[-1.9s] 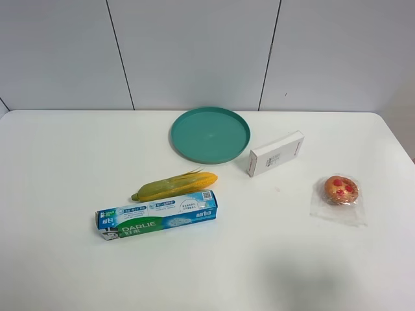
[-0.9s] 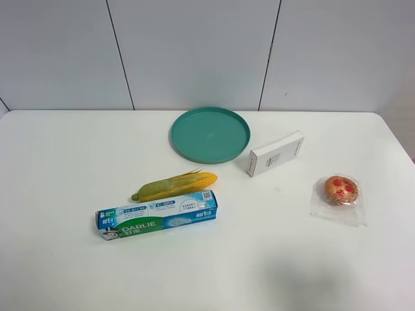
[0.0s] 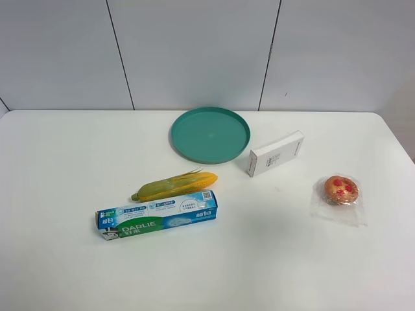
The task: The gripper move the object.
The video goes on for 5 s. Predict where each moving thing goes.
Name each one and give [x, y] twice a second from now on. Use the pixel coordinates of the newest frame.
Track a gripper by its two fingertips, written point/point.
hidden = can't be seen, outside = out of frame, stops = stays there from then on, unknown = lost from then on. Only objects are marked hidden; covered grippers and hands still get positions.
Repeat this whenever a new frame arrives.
black robot gripper: outside outside outside [347, 155]/[399, 159] [331, 166]/[377, 169] [313, 181]/[356, 181] [322, 190]/[367, 184] [321, 189]/[365, 181] [319, 189]/[362, 181] [314, 190]/[358, 184] [318, 202]/[361, 194]

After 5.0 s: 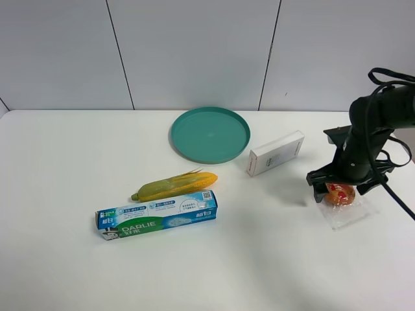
plastic-wrapped pastry with red topping: [340, 196] [342, 196] [345, 196] [348, 195] [352, 186] [296, 120] [229, 102] [210, 114] [208, 123] [206, 132] [206, 135]
black robot gripper: [318, 202]/[361, 194] [325, 198]/[368, 193] [328, 196]/[366, 191] [331, 193]/[364, 189] [334, 182]/[365, 178] [276, 115]/[307, 109] [213, 97]/[239, 90] [197, 99]/[225, 91] [197, 94]/[231, 83] [197, 89]/[237, 76] [242, 87]/[288, 77]

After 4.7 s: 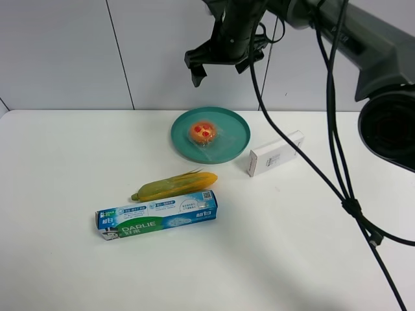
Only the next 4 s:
black robot gripper: [196, 87]/[239, 73] [268, 87]/[315, 79] [340, 87]/[391, 84] [387, 89]/[414, 89] outside outside outside outside outside

